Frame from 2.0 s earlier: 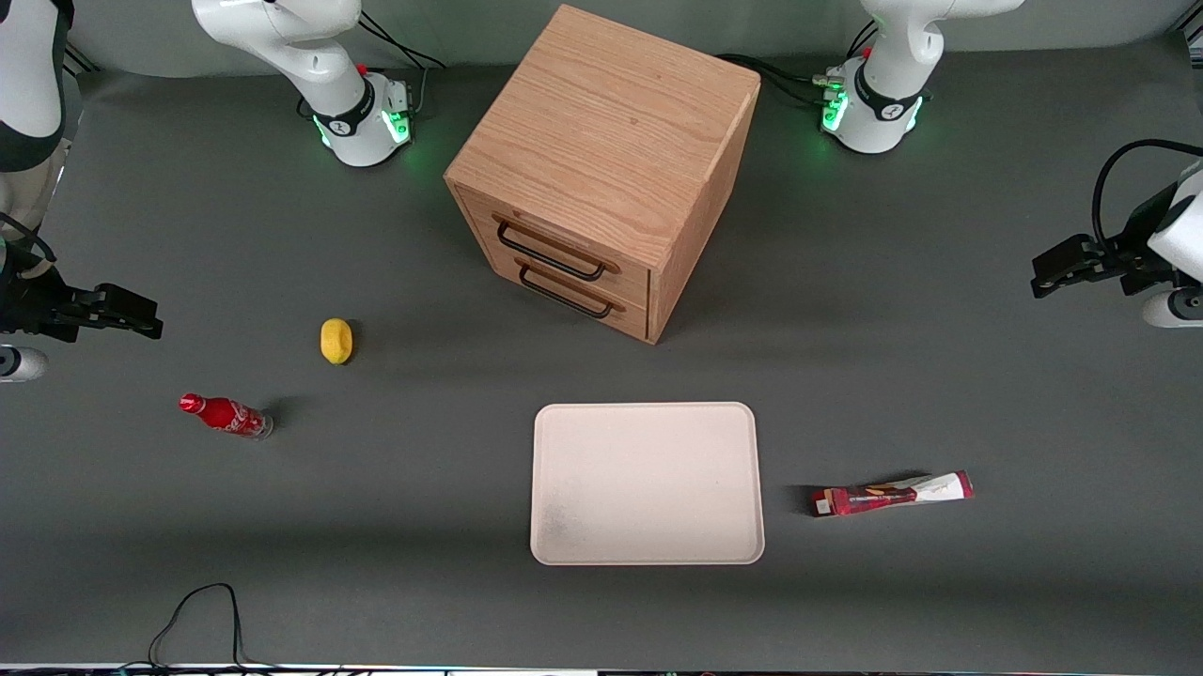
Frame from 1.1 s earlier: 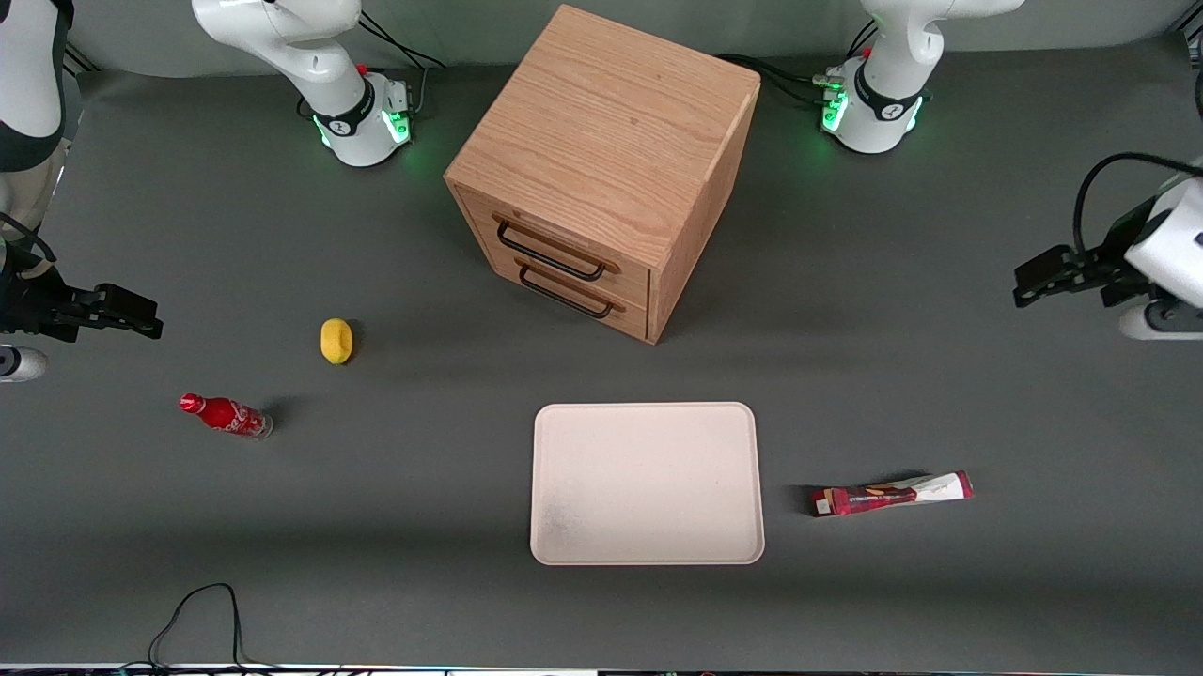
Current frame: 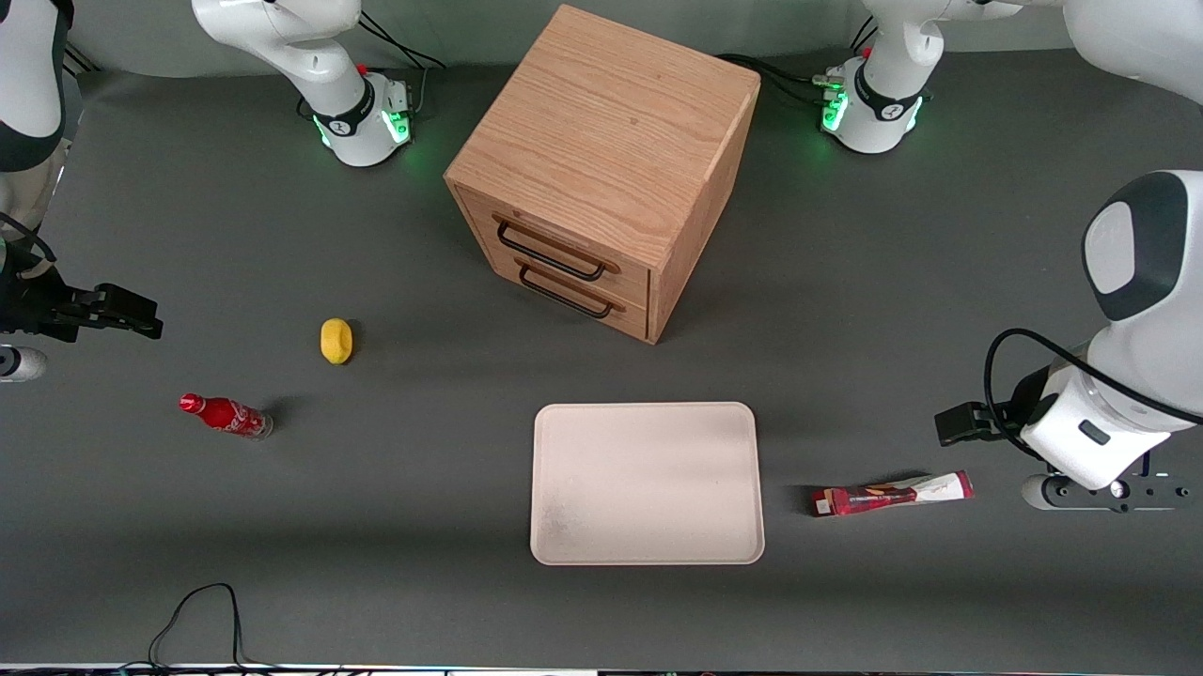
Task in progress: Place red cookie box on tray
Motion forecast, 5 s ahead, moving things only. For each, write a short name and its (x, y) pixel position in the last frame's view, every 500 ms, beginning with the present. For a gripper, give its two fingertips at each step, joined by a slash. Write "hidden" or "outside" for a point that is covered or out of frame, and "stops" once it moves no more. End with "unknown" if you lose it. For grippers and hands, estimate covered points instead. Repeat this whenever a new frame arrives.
red cookie box: (893, 494) (893, 494) (893, 494) (893, 494) (893, 494) (893, 494) (893, 494) (906, 499) (938, 499) (1005, 436) (986, 399)
gripper: (943, 439)/(1019, 437) (958, 469)/(1001, 417) (1004, 485)/(981, 410) (970, 514)/(943, 446) (927, 526)/(905, 466) (905, 523)/(889, 466) (897, 512)/(887, 476) (895, 498)/(895, 497) (938, 503)/(938, 501) (1016, 423)/(1015, 421) (991, 396)/(990, 394)

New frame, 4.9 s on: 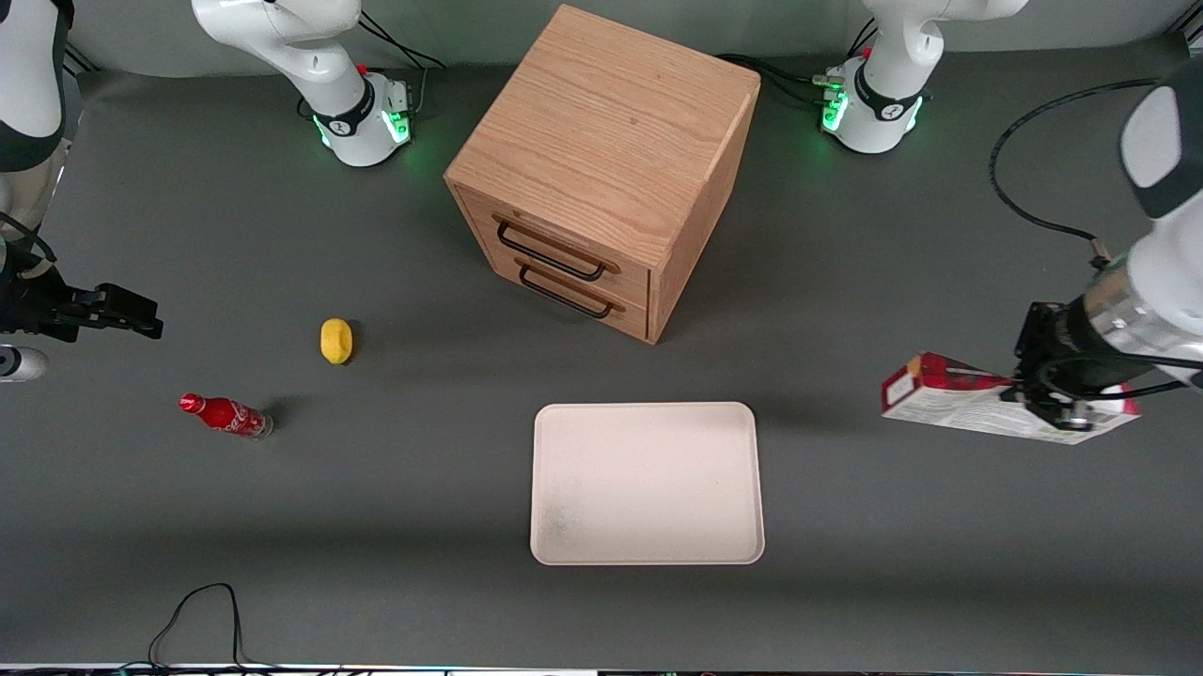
red cookie box: (1011, 400) (854, 393) (774, 385) (762, 393) (753, 410) (754, 450) (744, 465) stops
gripper: (1007, 397)/(1007, 395) (846, 389)/(846, 387) (765, 379)/(766, 378) (761, 377)/(763, 377) (759, 392)/(761, 393) (752, 444)/(754, 443) (737, 466)/(739, 466) (736, 466)/(738, 465) (720, 469)/(750, 466) (719, 468)/(777, 459) (757, 411)/(829, 400)

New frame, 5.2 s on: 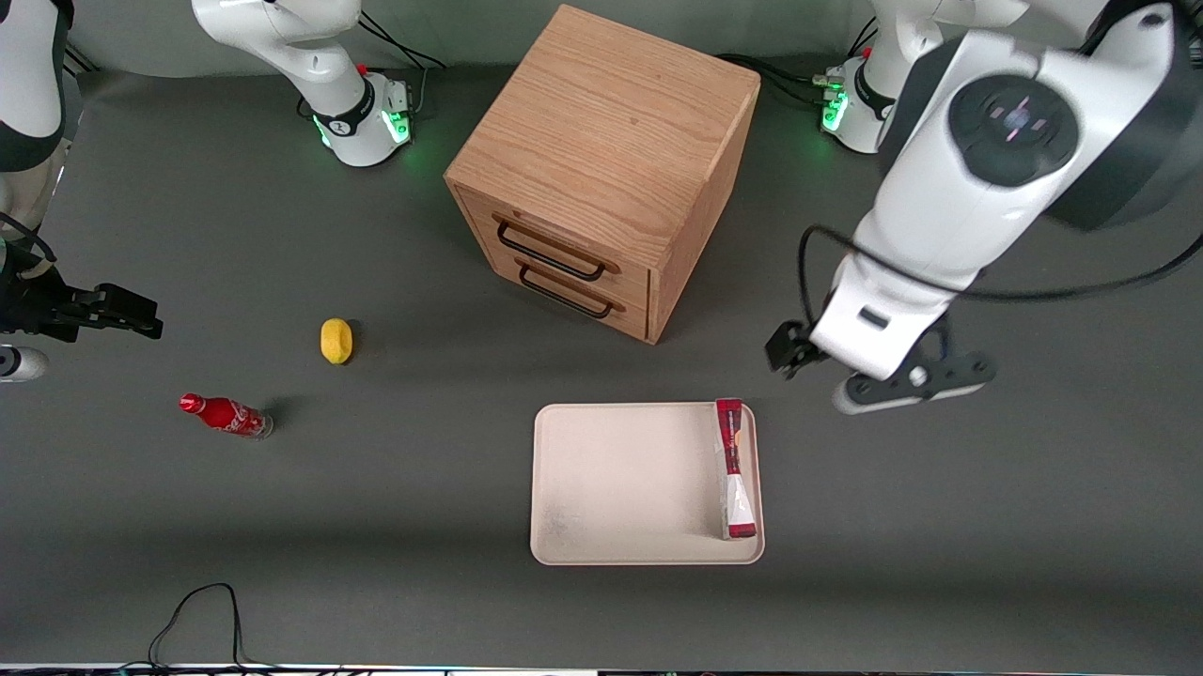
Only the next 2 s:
gripper: (785, 375)/(861, 361) (882, 343)/(961, 325) (983, 317)/(1065, 304) (1029, 301)/(1109, 290) (1035, 291)/(1115, 281)

